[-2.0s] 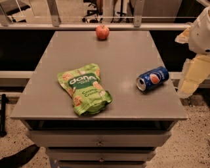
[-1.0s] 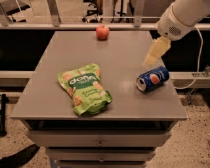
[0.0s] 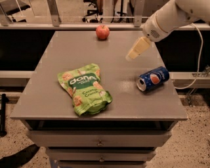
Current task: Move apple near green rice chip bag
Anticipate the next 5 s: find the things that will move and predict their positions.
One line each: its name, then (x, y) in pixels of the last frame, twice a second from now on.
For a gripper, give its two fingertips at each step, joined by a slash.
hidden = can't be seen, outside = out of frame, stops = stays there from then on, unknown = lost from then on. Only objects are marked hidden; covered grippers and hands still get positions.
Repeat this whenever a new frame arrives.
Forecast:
red apple: (102, 32) (102, 32) (102, 32) (102, 32) (102, 32) (102, 32) (102, 32) (102, 32) (102, 32) (103, 32) (106, 30)
robot gripper with yellow fingers: (128, 59)/(142, 28) (118, 52)/(132, 27) (108, 45)/(123, 26) (101, 41)/(117, 25) (96, 39)/(112, 25) (94, 41)/(109, 27) (90, 42)/(105, 28) (92, 41)/(107, 28) (94, 41)/(108, 28) (97, 39)/(108, 28) (101, 38)/(107, 29)

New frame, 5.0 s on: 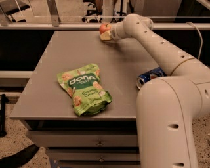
red apple: (106, 30) (107, 27) (110, 25) (115, 32) (120, 44) (121, 54) (117, 60) (114, 62) (110, 64) (112, 64) (118, 64)
robot gripper with yellow fingers: (101, 38)/(107, 29) (103, 36)/(108, 26) (106, 35)/(111, 25) (113, 43)/(116, 32) (121, 55)/(121, 42) (125, 65)/(121, 50) (122, 71)/(116, 54) (119, 73)/(112, 56) (116, 74)/(109, 58) (118, 76)/(108, 56) (124, 80)/(108, 51)

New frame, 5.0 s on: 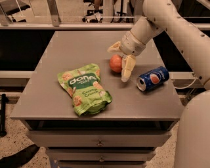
red apple: (118, 64) (124, 64) (124, 65) (124, 65) (124, 64) (122, 64) stops
robot gripper with yellow fingers: (124, 80)/(108, 51) (126, 80)/(110, 49) (127, 80)/(113, 49) (130, 78)/(116, 47) (129, 77)/(116, 48) (124, 77)/(112, 47) (118, 76)/(105, 45) (118, 77)/(105, 46) (117, 78)/(105, 47) (120, 77)/(110, 46) (124, 75)/(116, 48)

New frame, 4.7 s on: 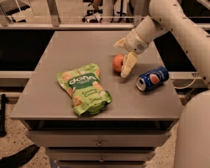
red apple: (121, 63) (121, 63) (118, 59) (118, 57) (115, 59) (112, 62) (110, 63) (108, 62) stops
robot gripper with yellow fingers: (123, 76)/(115, 46) (125, 75)/(117, 49) (121, 69)/(117, 53) (120, 68)/(116, 51) (119, 69)/(114, 52) (116, 72)/(111, 55) (114, 72)/(108, 56) (112, 72)/(107, 56) (115, 74)/(105, 53) (117, 76)/(105, 51) (120, 75)/(108, 50)

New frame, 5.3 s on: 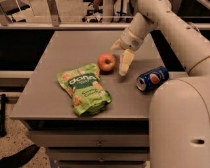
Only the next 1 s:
robot gripper with yellow fingers: (122, 74)/(111, 49) (133, 68)/(126, 42) (143, 62)/(140, 34)

